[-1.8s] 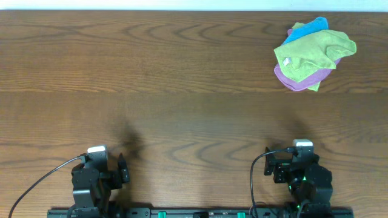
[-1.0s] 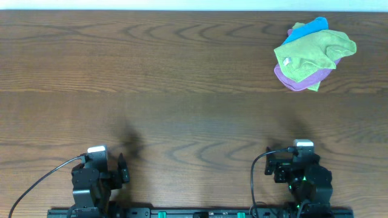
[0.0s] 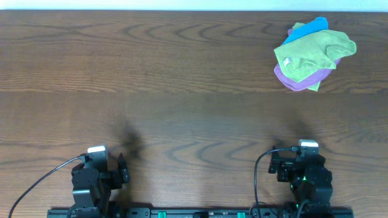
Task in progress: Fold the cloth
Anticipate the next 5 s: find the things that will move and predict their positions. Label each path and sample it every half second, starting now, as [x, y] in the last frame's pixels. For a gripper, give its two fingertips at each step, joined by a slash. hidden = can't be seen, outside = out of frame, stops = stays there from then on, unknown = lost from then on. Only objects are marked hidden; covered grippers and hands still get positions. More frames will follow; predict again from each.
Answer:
green cloth with white tag: [313, 54] [313, 54] [313, 54] [313, 54] [313, 54] [313, 54] [313, 54] [313, 54] [313, 54] [306, 56] [290, 63]
robot's right gripper: [274, 148]/[306, 149] [274, 146]/[306, 148] [287, 119]/[324, 121] [295, 99]/[333, 102] [303, 79]/[343, 84] [297, 70]/[333, 75] [308, 48]/[342, 56] [307, 50]/[337, 58] [308, 51]/[331, 57] [324, 42]/[324, 42] [310, 45]/[310, 45]

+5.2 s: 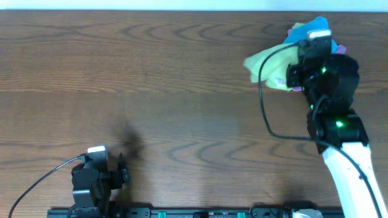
green cloth with white tag: [284, 66] [256, 97] [214, 111] [203, 106] [196, 102] [194, 101] stops
robot's right gripper: [298, 51]/[298, 51] [257, 78]/[257, 78] [222, 94]/[222, 94] [196, 106]/[196, 106] [220, 56]/[252, 46] [220, 87]/[249, 81] [221, 96]/[241, 98] [215, 105]/[231, 110] [215, 107]/[230, 113] [215, 103]/[227, 108] [216, 108]/[219, 109]

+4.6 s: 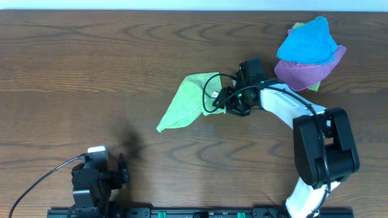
green cloth with white tag: [193, 100] [193, 100] [200, 101] [214, 104] [221, 106] [221, 106] [222, 106] [224, 101] [225, 89] [226, 79] [226, 79]
robot's left gripper: [91, 159]/[121, 155] [91, 159]/[121, 155] [100, 154]/[129, 153] [101, 146]/[129, 141] [103, 148]/[127, 139] [103, 148]/[127, 139] [103, 148]/[127, 139] [103, 148]/[127, 139] [103, 149]/[127, 139] [104, 147]/[128, 138] [107, 138]/[131, 127]
robot's right gripper: [214, 104]/[226, 109] [217, 109]/[217, 109] [222, 93]/[222, 93] [248, 89]/[248, 89] [264, 89]/[281, 94] [240, 103]/[255, 108] [240, 102]/[245, 104] [234, 63]/[234, 63] [229, 41]/[245, 47] [243, 82]/[267, 87] [258, 100]/[284, 108]

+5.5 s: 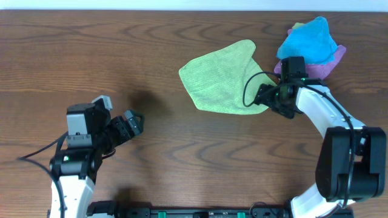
green cloth with white tag: [226, 79] [226, 79] [224, 79] [222, 80] [224, 82] [225, 84] [222, 84] [212, 92] [206, 105] stops
robot's left gripper: [122, 128]/[143, 116] [127, 130]/[147, 117] [127, 131]/[147, 117] [128, 132]/[146, 116] [128, 130]/[146, 114] [128, 129]/[146, 114] [128, 128]/[145, 112] [127, 123]/[145, 108] [127, 123]/[145, 108] [132, 122]/[148, 106] [134, 119]/[151, 106]
robot's right gripper: [256, 99]/[277, 109] [255, 98]/[272, 108] [260, 101]/[260, 101] [256, 69]/[260, 71] [262, 88]/[282, 100] [246, 110]/[265, 120] [231, 110]/[241, 115] [203, 105]/[205, 107] [220, 102]/[234, 111] [215, 120]/[233, 122] [211, 124]/[227, 124]

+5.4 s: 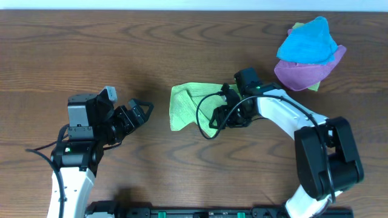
robot's left gripper: [134, 119]/[152, 106] [134, 120]/[152, 105] [134, 119]/[152, 106] [134, 119]/[152, 106] [134, 119]/[152, 106] [134, 119]/[152, 106] [138, 122]/[153, 105] [161, 136]/[177, 119] [177, 137]/[196, 122] [191, 139]/[210, 125] [191, 134]/[209, 123]
robot's right gripper: [210, 126]/[223, 125] [206, 128]/[217, 126] [210, 127]/[210, 127] [203, 131]/[214, 129] [205, 131]/[211, 130] [205, 133]/[205, 133] [219, 122]/[219, 122] [231, 125]/[231, 125] stops

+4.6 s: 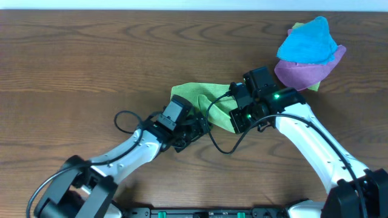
green cloth with white tag: [207, 105] [207, 105] [207, 105] [207, 105] [208, 106] [206, 116] [202, 131] stops
robot's left gripper: [192, 140]/[212, 126] [190, 133]/[208, 122] [191, 126]/[197, 122] [190, 124]/[194, 122] [185, 123]/[185, 123] [173, 143]/[173, 143] [158, 157]/[169, 157] [148, 162]/[161, 159] [162, 170]/[172, 162] [164, 174]/[173, 162] [163, 165]/[174, 148]
robot's right gripper: [233, 123]/[233, 123] [234, 125]/[234, 125] [233, 126]/[233, 126] [234, 127]/[234, 127] [234, 128]/[234, 128] [244, 147]/[244, 147] [246, 155]/[258, 152] [235, 153]/[255, 152] [240, 146]/[258, 149] [239, 151]/[255, 157] [239, 150]/[253, 155]

